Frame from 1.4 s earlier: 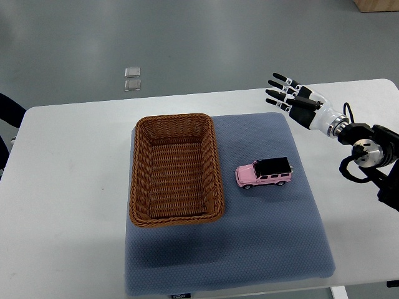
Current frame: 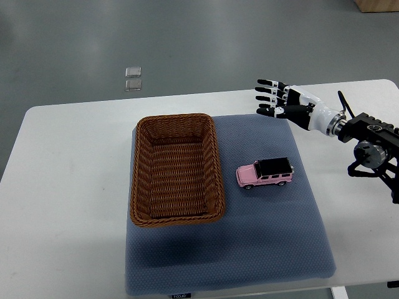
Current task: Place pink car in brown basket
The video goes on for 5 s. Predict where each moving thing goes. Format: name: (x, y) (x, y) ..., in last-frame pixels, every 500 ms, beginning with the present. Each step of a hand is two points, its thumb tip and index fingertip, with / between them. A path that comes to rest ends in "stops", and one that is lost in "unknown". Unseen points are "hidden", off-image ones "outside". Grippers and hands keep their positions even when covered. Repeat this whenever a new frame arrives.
pink toy car: (265, 173) (264, 173) (264, 173) (264, 173) (264, 173) (262, 171) (262, 163) (256, 137) (223, 121) (188, 138) (172, 157)
five-fingered robot hand: (257, 111)/(257, 81) (260, 143)/(246, 104) (283, 168)/(251, 133) (277, 185)/(248, 151) (278, 183)/(253, 157) (275, 181)/(256, 156) (275, 173)/(257, 149) (269, 149)/(254, 123) (237, 133)/(220, 106) (204, 146)/(184, 120) (187, 164)/(168, 138)

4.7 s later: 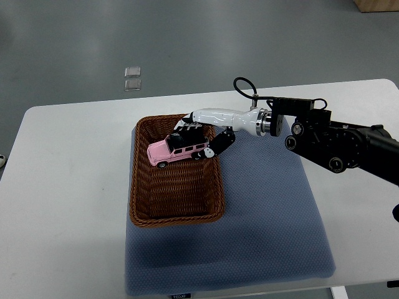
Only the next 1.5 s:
pink toy car: (178, 149) (168, 162) (171, 164) (174, 166)
five-fingered robot hand: (195, 156)/(175, 129) (183, 169)/(164, 144) (198, 135)/(188, 107) (213, 100)/(213, 69)

